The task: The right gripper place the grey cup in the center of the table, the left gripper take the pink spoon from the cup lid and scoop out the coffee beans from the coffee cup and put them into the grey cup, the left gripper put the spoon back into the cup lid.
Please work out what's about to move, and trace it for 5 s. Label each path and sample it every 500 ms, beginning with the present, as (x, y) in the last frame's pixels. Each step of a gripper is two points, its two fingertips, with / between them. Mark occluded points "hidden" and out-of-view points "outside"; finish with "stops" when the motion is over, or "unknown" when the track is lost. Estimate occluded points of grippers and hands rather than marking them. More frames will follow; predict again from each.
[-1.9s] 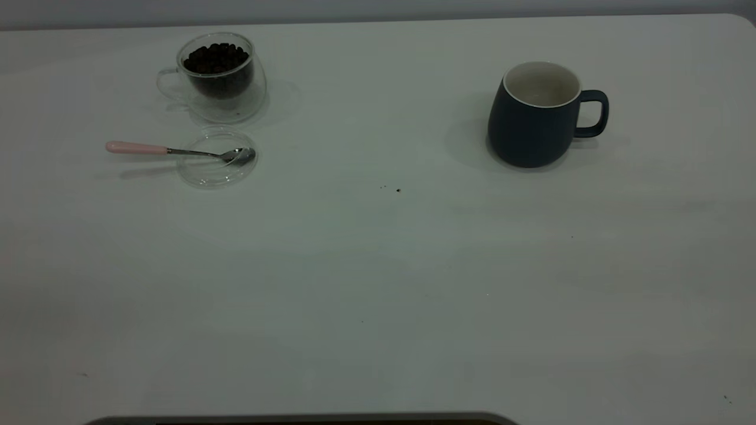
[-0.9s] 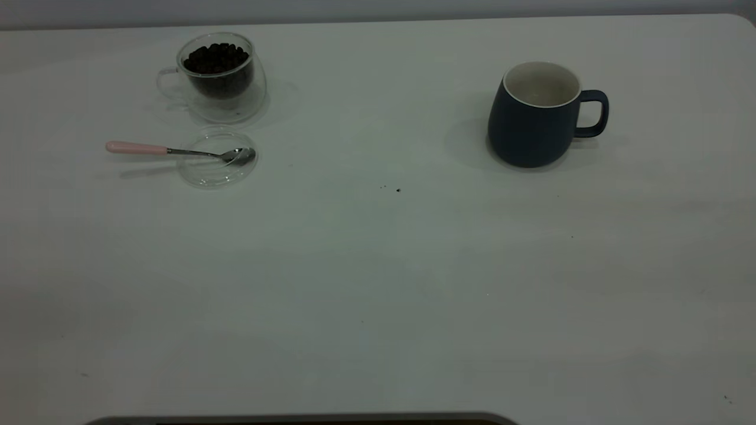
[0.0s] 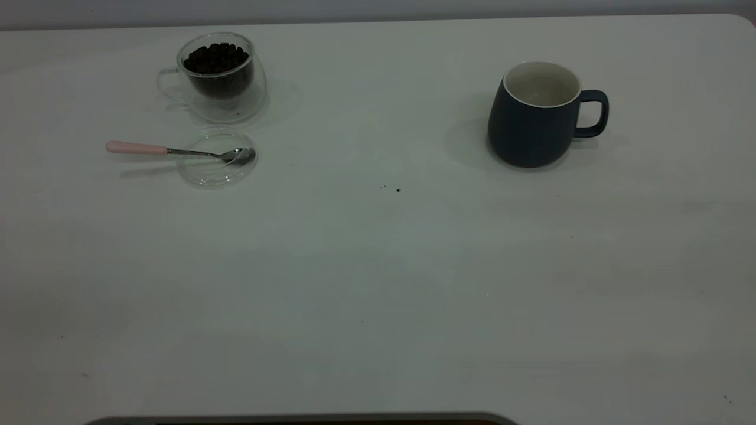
dark grey cup: (541, 114) (541, 114) (541, 114) (541, 114) (541, 114) (541, 114) (524, 114) (451, 113) (390, 116) stops
robot's right gripper: outside outside outside (715, 2)/outside (641, 113)/(645, 76) (627, 136)/(625, 98) (576, 126)/(576, 88) (487, 130)/(488, 92) (425, 119)/(426, 83) (451, 27)/outside outside

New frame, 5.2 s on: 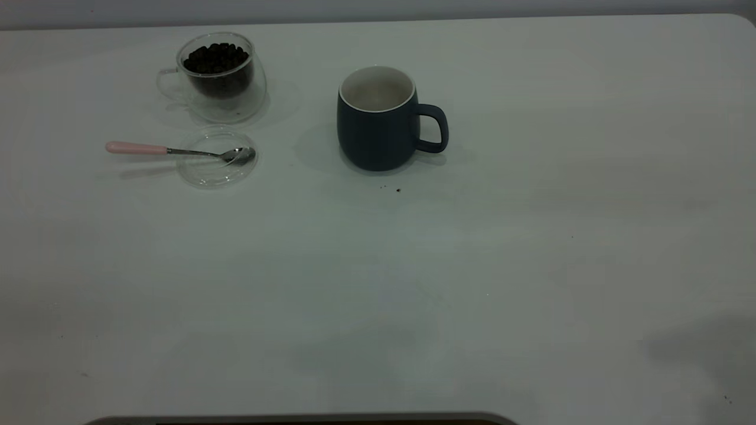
robot's left gripper: outside outside outside outside outside outside outside outside/(9, 96) (50, 136)/(70, 120) (65, 138)/(89, 114) (95, 142)/(113, 115)

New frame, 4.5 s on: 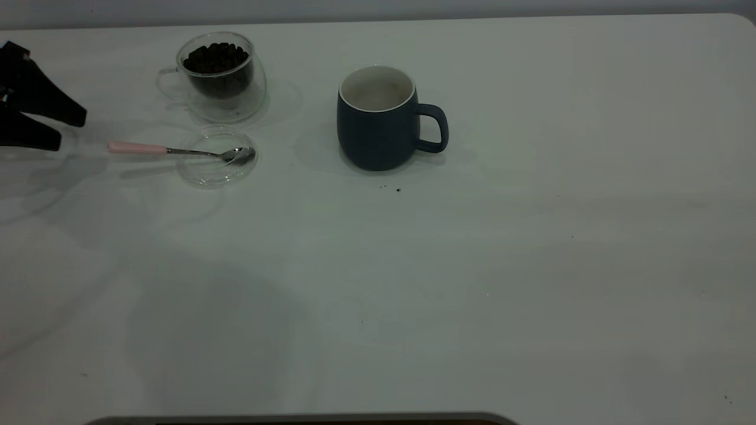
pink-handled spoon: (180, 151) (180, 151) (180, 151) (175, 149) (167, 147) (159, 141) (157, 78) (154, 14) (172, 7) (172, 32) (172, 58)
robot's left gripper: (63, 138)/(87, 115) (94, 141)/(112, 114) (132, 158)/(150, 134) (150, 159)/(166, 139) (146, 149)/(151, 142) (123, 142)/(125, 136) (95, 70)/(97, 65) outside (139, 1)/outside (135, 44)/(139, 42) (156, 64)/(159, 60)

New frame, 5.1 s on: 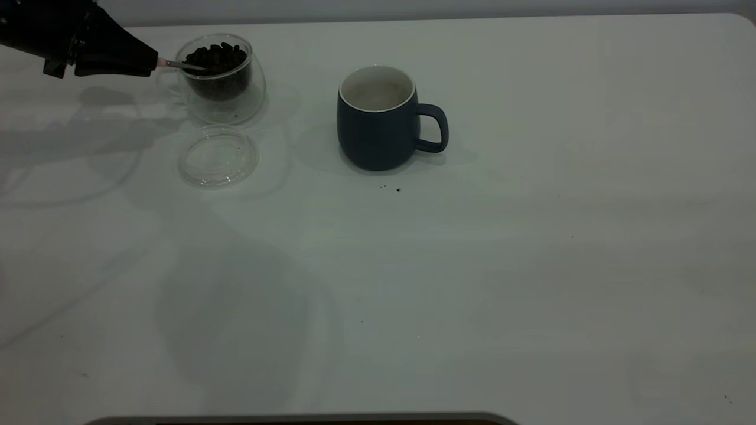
pink-handled spoon: (172, 64) (167, 58) (162, 53) (157, 47) (149, 45) (142, 40) (154, 32) (188, 34) (255, 41) (293, 47) (304, 54)
spoonful of coffee beans: (217, 59) (217, 57) (216, 55) (215, 53) (207, 49) (201, 42) (213, 35) (246, 37) (312, 49) (349, 57) (372, 63)
robot's left gripper: (155, 64)/(158, 60) (134, 58)/(137, 52) (129, 58)/(131, 52) (130, 48)/(132, 41) (112, 46)/(113, 39) (111, 44)/(112, 36) (122, 35)/(123, 27) (155, 35)/(156, 27) (227, 41)/(229, 33) (277, 49)/(279, 41) (283, 48)/(284, 45)

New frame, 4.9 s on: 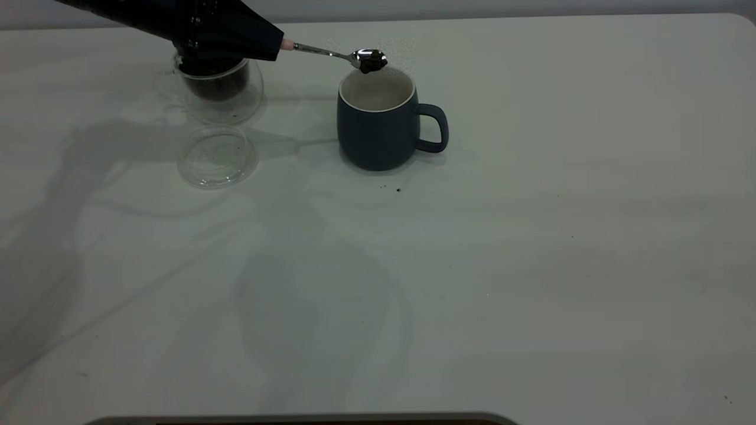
pink-handled spoon: (317, 51) (263, 66) (209, 81) (177, 101) (175, 126) (175, 142) (179, 146) (181, 152) stops
robot's left gripper: (283, 48)/(285, 44) (282, 47)/(283, 46) (173, 44)/(174, 39) (137, 96)/(140, 92) (138, 119)/(140, 115) (146, 124)/(149, 120) (146, 135)/(152, 127) (122, 155)/(139, 138) (74, 66)/(92, 44) outside outside

